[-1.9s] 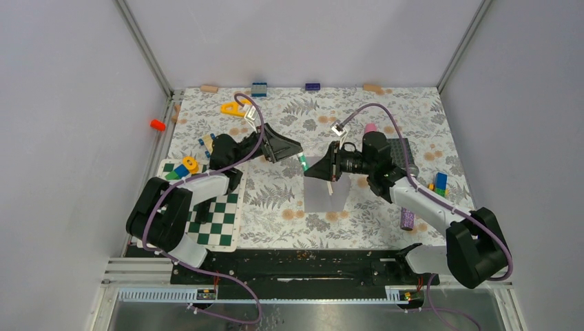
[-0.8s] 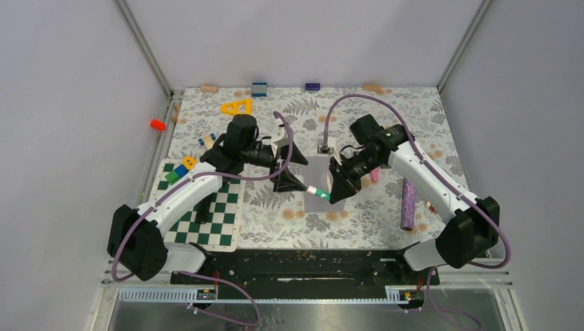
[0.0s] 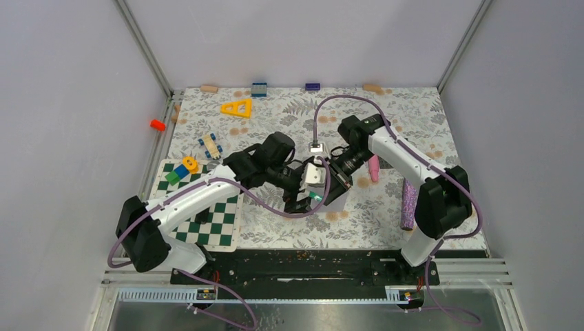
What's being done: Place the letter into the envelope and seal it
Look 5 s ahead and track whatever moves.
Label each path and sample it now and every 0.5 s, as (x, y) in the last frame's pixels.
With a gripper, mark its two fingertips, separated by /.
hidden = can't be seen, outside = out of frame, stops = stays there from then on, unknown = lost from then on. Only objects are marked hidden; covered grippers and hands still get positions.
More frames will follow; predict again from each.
green and white glue stick: (317, 197) (318, 199) (319, 199) (325, 188) (324, 187) (323, 184) stops
small white glue cap: (308, 193) hidden hidden hidden hidden hidden hidden hidden hidden hidden (317, 182)
robot's left gripper: (318, 187)/(314, 212) (317, 197)/(315, 205) (318, 200)/(317, 205) (322, 189)/(322, 193) (327, 189)/(327, 191) (326, 186)/(326, 189) (326, 186)/(326, 189) (326, 186)/(326, 189) (326, 185)/(325, 190) (321, 176)/(321, 189) (319, 179)/(319, 186)
robot's right gripper: (325, 203)/(325, 202) (325, 204)/(325, 203) (326, 201)/(328, 197) (333, 193)/(338, 178) (325, 181)/(329, 167) (324, 183)/(326, 171) (324, 183)/(324, 176) (323, 184)/(324, 177) (323, 183)/(324, 180) (325, 182)/(326, 178) (326, 180)/(327, 177)

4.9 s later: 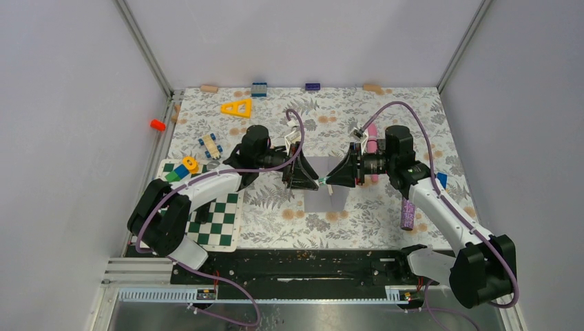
green and white glue stick: (325, 180) (327, 176) (327, 176) (327, 177) (327, 177) (331, 174) (335, 170) (337, 168) stops
small white glue cap: (317, 182) (318, 178) (318, 178) (318, 179) (318, 179) (313, 181) (292, 178) hidden hidden hidden hidden
robot's left gripper: (319, 178)/(319, 187) (318, 181)/(318, 185) (318, 180)/(318, 187) (319, 180)/(318, 185) (318, 181)/(318, 183) (314, 180)/(314, 183) (292, 178)/(293, 182) (268, 175)/(268, 179) (259, 185)/(259, 188) stops
robot's right gripper: (326, 180)/(327, 177) (330, 175)/(331, 172) (330, 175)/(331, 172) (329, 175)/(330, 173) (329, 177)/(330, 174) (334, 172)/(335, 170) (338, 169)/(339, 166) (340, 168)/(341, 165) stops

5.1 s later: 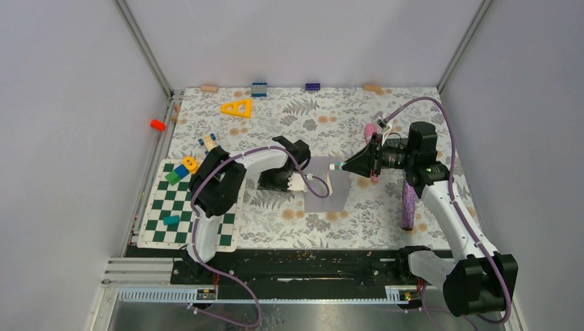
green and white glue stick: (339, 166) (339, 166) (341, 165) (340, 165) (337, 165) (332, 167) (328, 167) stops
robot's left gripper: (260, 184)/(259, 189) (261, 181)/(259, 193) (264, 158)/(265, 175) (283, 145)/(293, 153) (303, 149)/(309, 148) (312, 162)/(313, 161) (311, 164)/(311, 164) (315, 157)/(317, 155) (325, 164)/(324, 165) (330, 172)/(329, 174) (330, 173)/(329, 175)
robot's right gripper: (343, 166)/(344, 163) (343, 166)/(344, 163) (345, 165)/(346, 162) (347, 164)/(349, 161) (340, 165)/(343, 162) (332, 170)/(335, 167) (327, 165)/(331, 163) (323, 173)/(326, 171) (326, 170)/(328, 169) (326, 169)/(328, 168) (327, 165)/(329, 165)

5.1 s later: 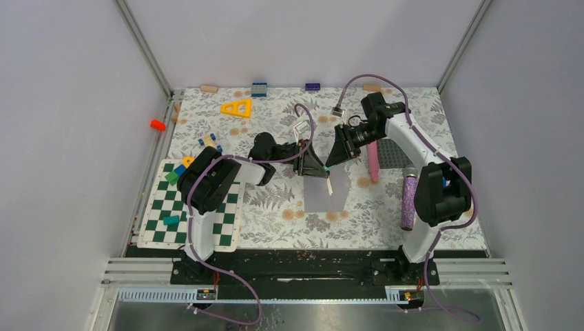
green and white glue stick: (326, 169) (326, 169) (332, 175) (339, 181) (342, 186) (342, 187) (342, 186) (341, 179) (340, 176) (343, 181) (346, 189)
robot's left gripper: (330, 173)/(329, 175) (330, 174)/(329, 175) (336, 185)/(335, 186) (339, 192)/(337, 192) (338, 194)/(337, 195) (339, 195)/(338, 196) (339, 194)/(338, 195) (337, 184)/(337, 187) (334, 183)/(335, 185) (341, 191)/(340, 193) (342, 196)/(342, 198)
robot's right gripper: (327, 165)/(329, 165) (327, 165)/(332, 164) (342, 175)/(343, 160) (344, 187)/(342, 175) (350, 189)/(347, 180) (348, 187)/(346, 179) (348, 186)/(347, 182) (346, 177)/(347, 175) (344, 174)/(348, 171) (354, 195)/(354, 170) (354, 196)/(352, 182)

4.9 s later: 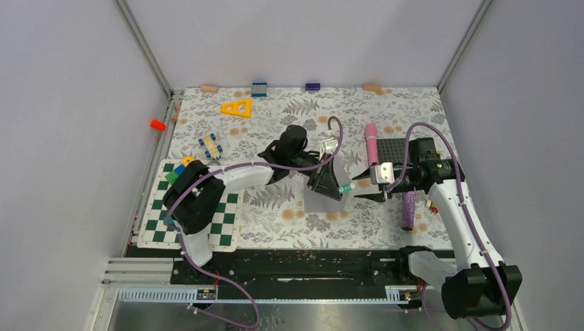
green and white glue stick: (346, 188) (345, 192) (344, 193) (342, 194) (342, 194) (341, 194) (342, 190) (339, 186) (327, 171) stops
robot's left gripper: (342, 196)/(342, 198) (342, 198)/(341, 200) (342, 199)/(341, 201) (338, 200)/(337, 202) (337, 201)/(337, 203) (338, 201)/(337, 203) (337, 200)/(337, 202) (336, 193)/(336, 195) (324, 179)/(324, 181) stops
robot's right gripper: (354, 195)/(352, 180) (353, 196)/(351, 186) (352, 192)/(351, 187) (352, 196)/(350, 185) (352, 200)/(350, 183) (349, 197)/(348, 184) (348, 194)/(348, 189) (343, 183)/(350, 178) (351, 160)/(368, 159) stops

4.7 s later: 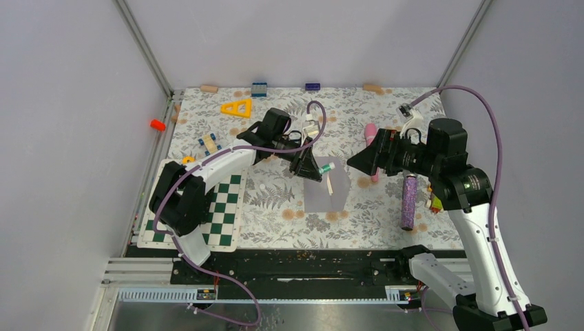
green and white glue stick: (326, 168) (326, 168) (326, 168) (329, 174) (333, 180) (334, 187) (334, 192) (334, 192) (333, 191) (332, 190) (333, 179)
robot's left gripper: (322, 176)/(322, 179) (322, 176)/(322, 179) (322, 176)/(322, 179) (322, 177)/(322, 179) (328, 186)/(328, 189) (329, 198)/(328, 200) (329, 200)/(328, 202) (330, 199)/(329, 201) (330, 199)/(329, 201) (329, 184)/(324, 199) (305, 158)/(312, 163)
robot's right gripper: (348, 160)/(366, 159) (348, 161)/(365, 159) (347, 164)/(364, 160) (349, 173)/(366, 160) (349, 197)/(357, 170) (344, 197)/(348, 169) (337, 198)/(337, 177) (333, 197)/(333, 185) (331, 194)/(331, 189) (333, 193)/(333, 188) (344, 175)/(346, 171)

